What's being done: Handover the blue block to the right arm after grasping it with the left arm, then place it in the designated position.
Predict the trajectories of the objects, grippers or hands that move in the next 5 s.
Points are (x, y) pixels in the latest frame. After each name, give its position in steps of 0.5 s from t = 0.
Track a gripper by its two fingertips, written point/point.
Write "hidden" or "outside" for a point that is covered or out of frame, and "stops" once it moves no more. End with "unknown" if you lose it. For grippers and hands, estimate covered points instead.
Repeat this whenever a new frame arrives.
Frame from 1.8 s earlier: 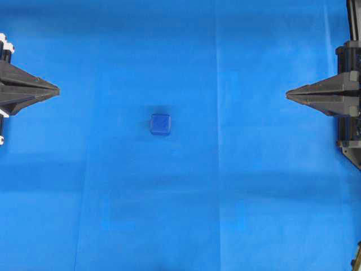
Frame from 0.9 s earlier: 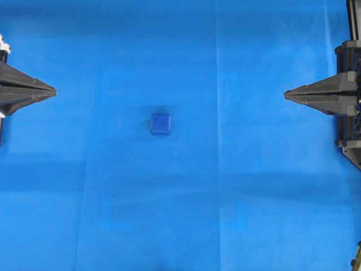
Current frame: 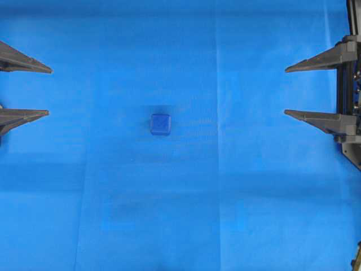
robot's left gripper: (50, 65)/(43, 118) (63, 56)/(59, 110) (122, 51)/(120, 106) (182, 59)/(183, 112) (177, 76)/(179, 124) (170, 80)/(171, 127) (168, 82)/(169, 129) (168, 83)/(170, 129) (168, 82)/(170, 129) (169, 92)/(171, 136) (169, 107)/(170, 146)
robot's right gripper: (292, 117)/(290, 64) (287, 117)/(285, 64) (287, 116)/(285, 63) (287, 113)/(285, 60) (286, 113)/(285, 60) (285, 113)/(284, 60) (285, 113)/(284, 60) (284, 113)/(283, 60) (284, 113)/(283, 60) (284, 113)/(283, 60) (282, 114)/(281, 62)

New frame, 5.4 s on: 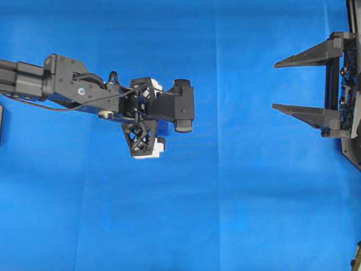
blue block: (160, 124) (160, 124) (160, 125) (158, 121) (156, 116) (153, 110) (153, 108) (152, 108) (157, 106) (162, 104) (159, 95)
robot's left gripper: (167, 113)/(168, 149) (165, 115)/(167, 150) (164, 122)/(164, 141) (161, 120)/(161, 139) (162, 113)/(162, 134) (160, 104)/(159, 128) (159, 102)/(158, 126) (159, 102)/(158, 126) (159, 102)/(158, 126) (171, 100)/(171, 125) (171, 85)/(170, 112)

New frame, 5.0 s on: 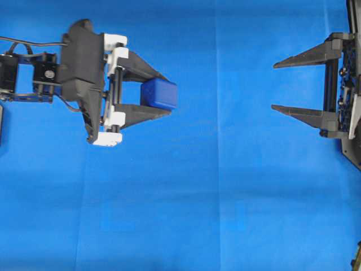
blue block: (159, 94) (151, 82) stops
robot's left gripper: (170, 85)/(170, 112) (163, 72)/(163, 100) (162, 71)/(162, 99) (162, 70)/(162, 98) (162, 70)/(162, 98) (162, 70)/(162, 98) (162, 70)/(162, 98) (161, 72)/(161, 99) stops
robot's right gripper: (277, 114)/(277, 61) (277, 113)/(278, 60) (275, 106)/(281, 59) (275, 103)/(284, 74) (275, 104)/(284, 76) (275, 104)/(284, 76) (263, 107)/(268, 79) (214, 108)/(209, 80) (159, 110)/(145, 82) (150, 109)/(135, 81) (147, 102)/(138, 85)

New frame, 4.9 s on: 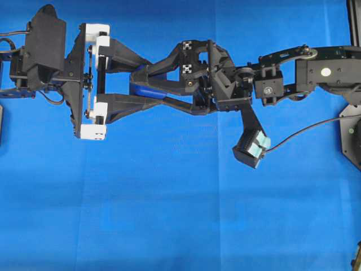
blue block: (148, 82) (148, 83) (149, 84) (152, 85) (183, 82) (202, 82) (202, 85) (203, 85) (204, 86) (205, 88) (206, 90)
robot's left gripper: (160, 72)/(160, 100) (160, 74)/(160, 102) (160, 68)/(159, 117) (153, 66)/(152, 119) (134, 63)/(132, 116) (129, 58)/(128, 112) stops
robot's right gripper: (148, 103)/(138, 86) (148, 100)/(138, 83) (148, 100)/(138, 84) (149, 99)/(140, 82) (186, 96)/(180, 77) (200, 95)/(194, 75) (199, 102)/(195, 71) (198, 102)/(197, 70) stops

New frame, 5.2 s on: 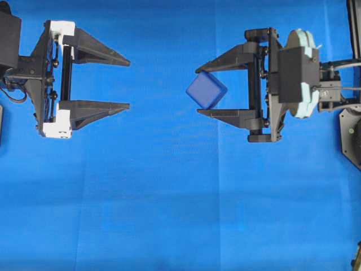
blue block: (206, 90) (216, 98) (218, 100) (215, 102) (193, 113) (166, 124) (158, 129) (157, 129) (162, 130) (170, 132) (171, 132)
robot's right gripper: (201, 107)/(201, 76) (209, 116)/(212, 88) (210, 116)/(213, 88) (209, 117)/(212, 89) (186, 134)/(188, 109) (157, 140)/(159, 119) (148, 145)/(151, 124) (148, 145)/(151, 125) (147, 151)/(152, 120) (148, 152)/(153, 120) (154, 137)/(161, 102)

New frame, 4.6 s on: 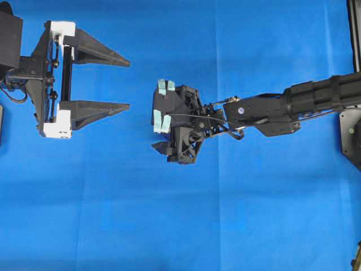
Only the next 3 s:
robot's right gripper: (147, 151)/(153, 119) (158, 132)/(166, 96) (190, 108)/(199, 67) (221, 96)/(231, 53) (216, 96)/(222, 48) (224, 102)/(225, 52) (225, 101)/(225, 52)

